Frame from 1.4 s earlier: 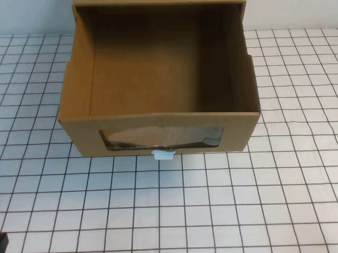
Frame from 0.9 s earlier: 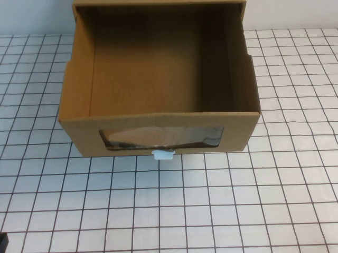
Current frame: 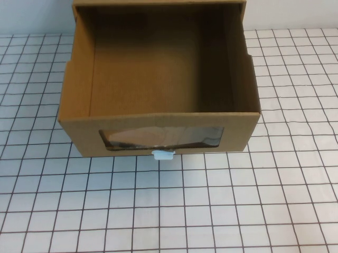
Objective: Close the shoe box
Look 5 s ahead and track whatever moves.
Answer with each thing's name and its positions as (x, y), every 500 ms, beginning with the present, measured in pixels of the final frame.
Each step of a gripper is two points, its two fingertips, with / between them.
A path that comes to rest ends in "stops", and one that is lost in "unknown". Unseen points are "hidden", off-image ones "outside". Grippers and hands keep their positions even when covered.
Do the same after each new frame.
brown cardboard shoe box drawer with window: (160, 80) (160, 80) (160, 80) (160, 80) (160, 80) (160, 80) (160, 80) (160, 80) (160, 81) (161, 59) (163, 49)
robot's right gripper: outside outside outside outside outside outside (291, 25)/(292, 25) (140, 132)/(140, 132) (118, 179)/(118, 179) (134, 107)/(134, 107) (138, 85)/(138, 85)

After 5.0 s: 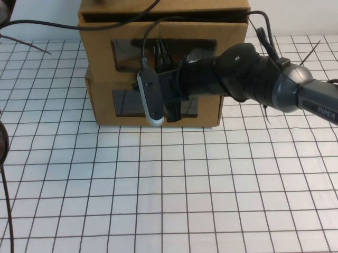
brown cardboard shoe box drawer with window: (163, 49) (163, 46) (163, 44) (162, 41) (161, 36) stops
robot's right gripper: (138, 85)/(138, 85) (119, 77)/(119, 77) (148, 49)/(148, 49) (133, 41)/(133, 41) outside outside outside outside outside stops

